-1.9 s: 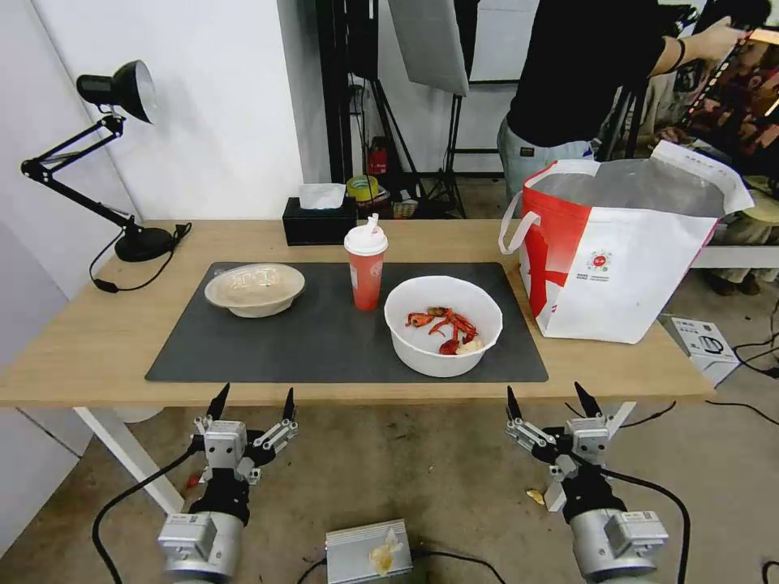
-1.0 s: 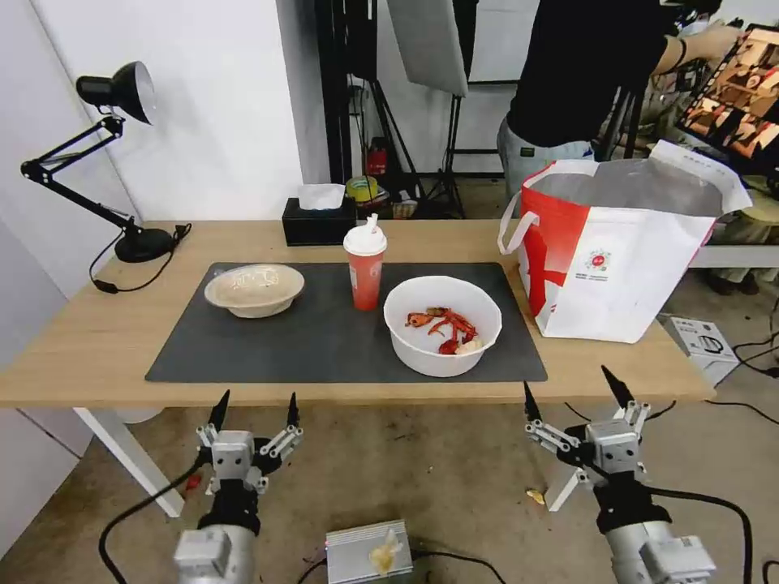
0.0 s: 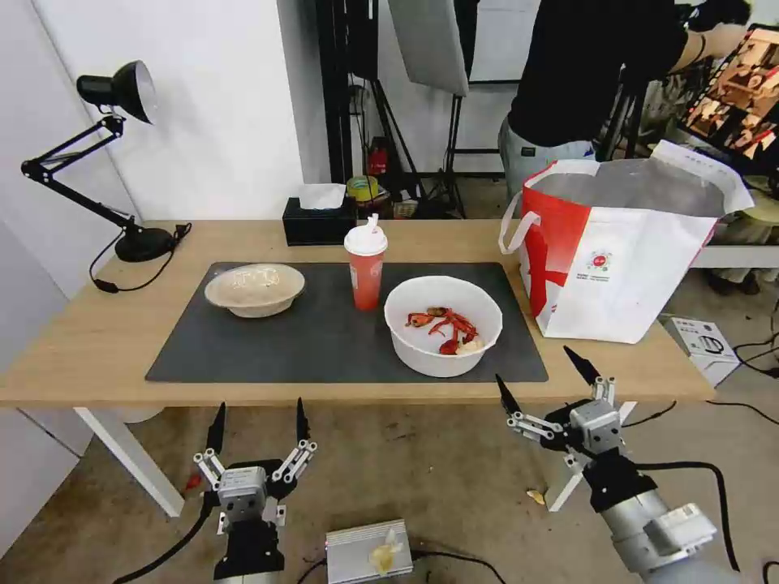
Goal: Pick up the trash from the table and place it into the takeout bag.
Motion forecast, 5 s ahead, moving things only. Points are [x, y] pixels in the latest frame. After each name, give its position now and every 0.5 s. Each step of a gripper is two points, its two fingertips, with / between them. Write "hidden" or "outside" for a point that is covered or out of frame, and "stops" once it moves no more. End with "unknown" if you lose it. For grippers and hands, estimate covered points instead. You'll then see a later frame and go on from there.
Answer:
robot's right gripper: [565, 348]/[498, 376] [543, 333]/[484, 367] [513, 332]/[466, 375] [495, 323]/[455, 372] [476, 324]/[442, 375] [462, 324]/[436, 375] [452, 320]/[429, 370] [446, 325]/[425, 373] [438, 318]/[419, 363] [434, 312]/[416, 357] [436, 313]/[421, 357]

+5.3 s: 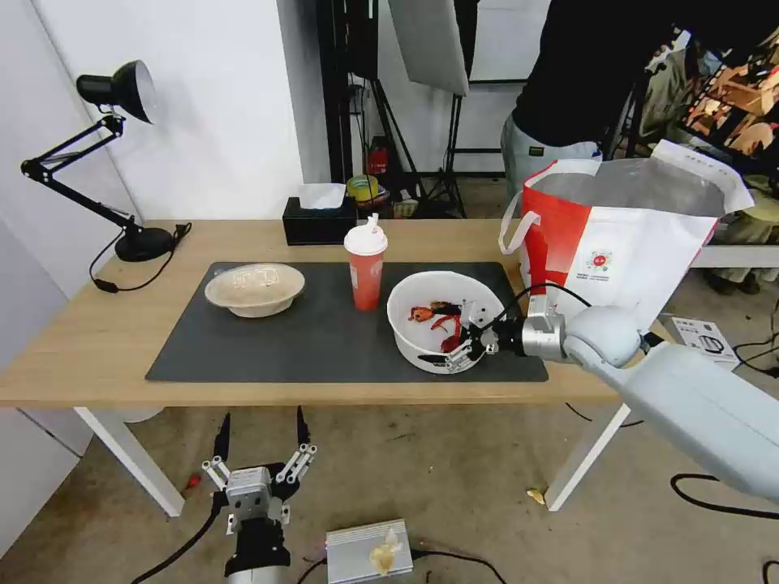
white plastic bowl with food scraps: [446, 321] [446, 320] [447, 319] [447, 319] [447, 320] [447, 320] [447, 320] [447, 320] [447, 320] [448, 317] [449, 305]
robot's left gripper: [226, 421]/[300, 411] [227, 423]/[300, 412] [236, 427]/[309, 417] [238, 429]/[311, 419] [233, 423]/[307, 413] [180, 396]/[260, 386] [189, 397]/[267, 389] [198, 400]/[275, 392] stops
robot's right gripper: [435, 315]/[421, 358] [434, 317]/[421, 360] [433, 313]/[421, 357] [433, 311]/[421, 355] [434, 308]/[421, 353] [434, 311]/[421, 355] [434, 301]/[422, 346] [431, 308]/[419, 355] [430, 324]/[419, 370] [431, 327]/[420, 371] [427, 335]/[420, 359]

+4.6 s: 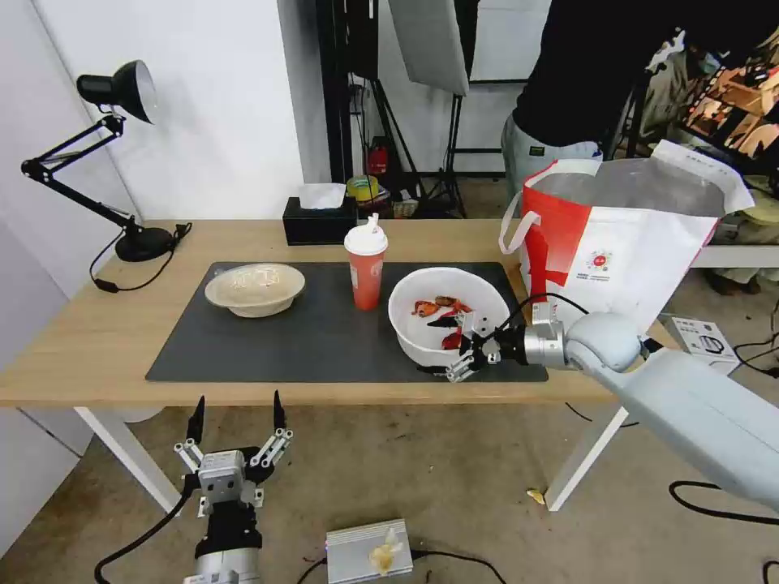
white plastic bowl with food scraps: [448, 316] [449, 302] [448, 293] [445, 297] [446, 311] [442, 312] [440, 300] [439, 286] [436, 266] [436, 234] [447, 207]
robot's right gripper: [430, 327]/[420, 369] [426, 338]/[421, 356] [423, 343]/[423, 343] [420, 341]/[420, 341] [421, 334]/[421, 335] [422, 313]/[422, 313] [423, 294]/[423, 294] [423, 281]/[423, 281] [422, 259]/[422, 259] [421, 220]/[421, 221] [432, 191]/[431, 191]

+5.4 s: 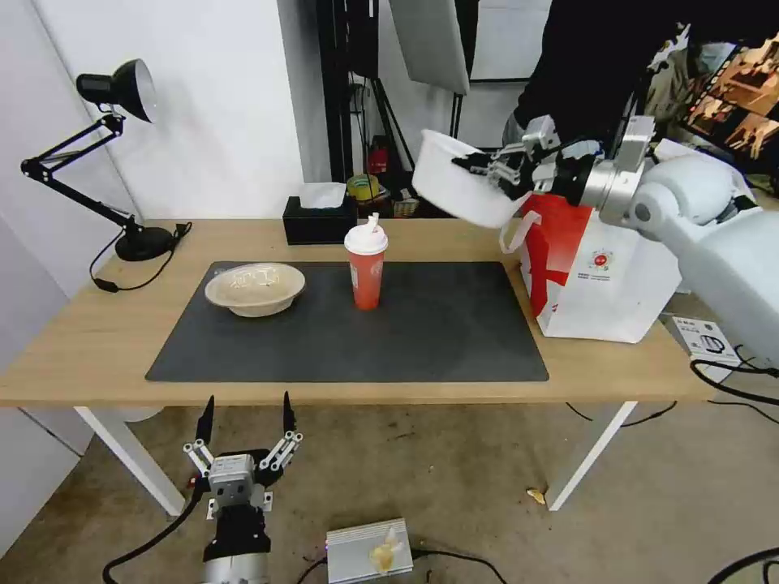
white plastic bowl with food scraps: [470, 179] [506, 153] [548, 134] [561, 120] [575, 106] [584, 139] [586, 160] [578, 174] [562, 183] [552, 185] [547, 185]
red and white takeout bag: [620, 242] [624, 242] [629, 243] [624, 243] [620, 242] [620, 242] [620, 242] [615, 240] [604, 236] [596, 232] [591, 230]
robot's left gripper: [210, 403]/[287, 396] [209, 401]/[286, 395] [209, 400]/[287, 394] [213, 402]/[289, 397] [220, 404]/[296, 399] [221, 404]/[297, 400] [219, 405]/[296, 400] [219, 406]/[295, 401] [221, 407]/[297, 403] [225, 408]/[300, 404] [227, 410]/[302, 406]
robot's right gripper: [454, 161]/[454, 161] [495, 127]/[495, 128] [535, 108]/[535, 108] [561, 76]/[561, 76] [566, 77]/[566, 78] [574, 112]/[574, 112] [577, 137]/[576, 137] [563, 157]/[563, 157] [545, 168]/[544, 168] [537, 168]/[537, 168] [537, 160]/[536, 160]

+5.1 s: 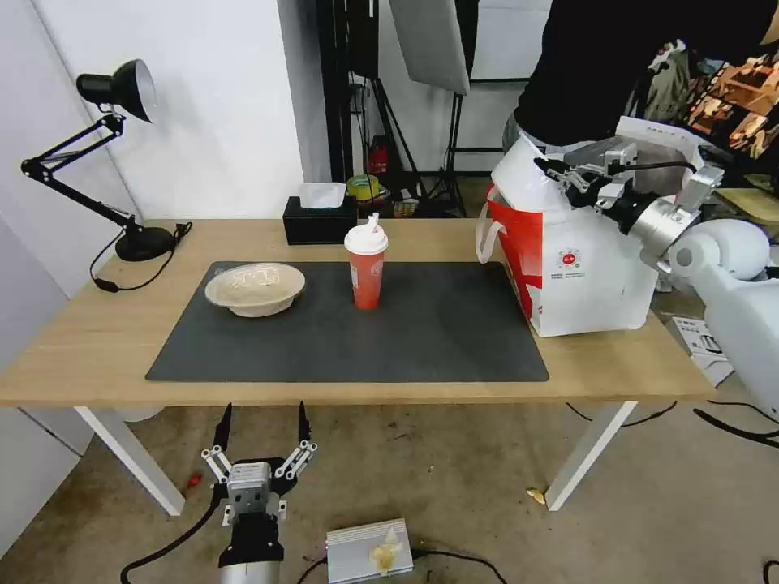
red and white takeout bag: [590, 230] [606, 237] [623, 243] stops
robot's right gripper: [538, 159]/[538, 159] [546, 158]/[534, 165] [558, 151]/[528, 169] [562, 146]/[526, 168] [572, 122]/[530, 145] [559, 122]/[507, 146] [563, 185]/[499, 209] [554, 259]/[488, 275] [554, 342]/[485, 353] [558, 375]/[490, 383] [579, 397]/[508, 400]

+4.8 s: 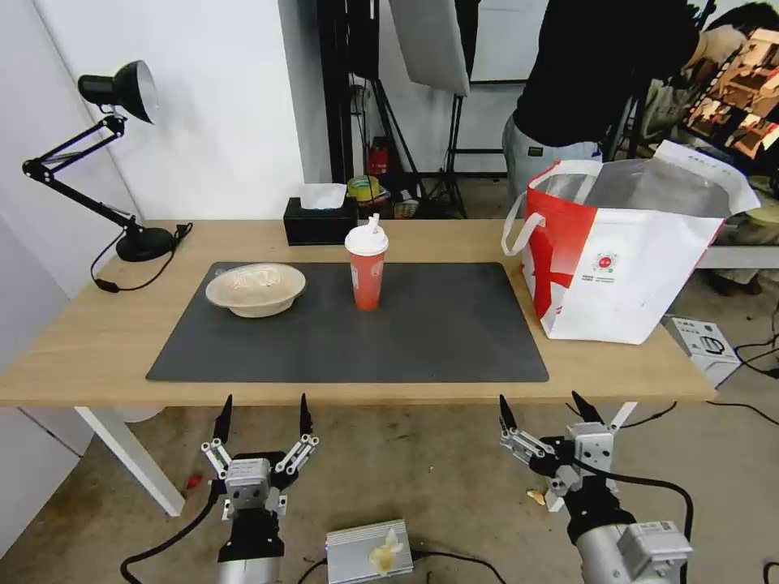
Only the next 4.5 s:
robot's right gripper: [572, 392]/[502, 396] [580, 398]/[509, 400] [575, 394]/[505, 399] [522, 342]/[460, 364] [488, 320]/[434, 346] [457, 298]/[408, 323] [418, 277]/[372, 300] [411, 269]/[366, 286] [408, 253]/[363, 268] [398, 258]/[355, 271]

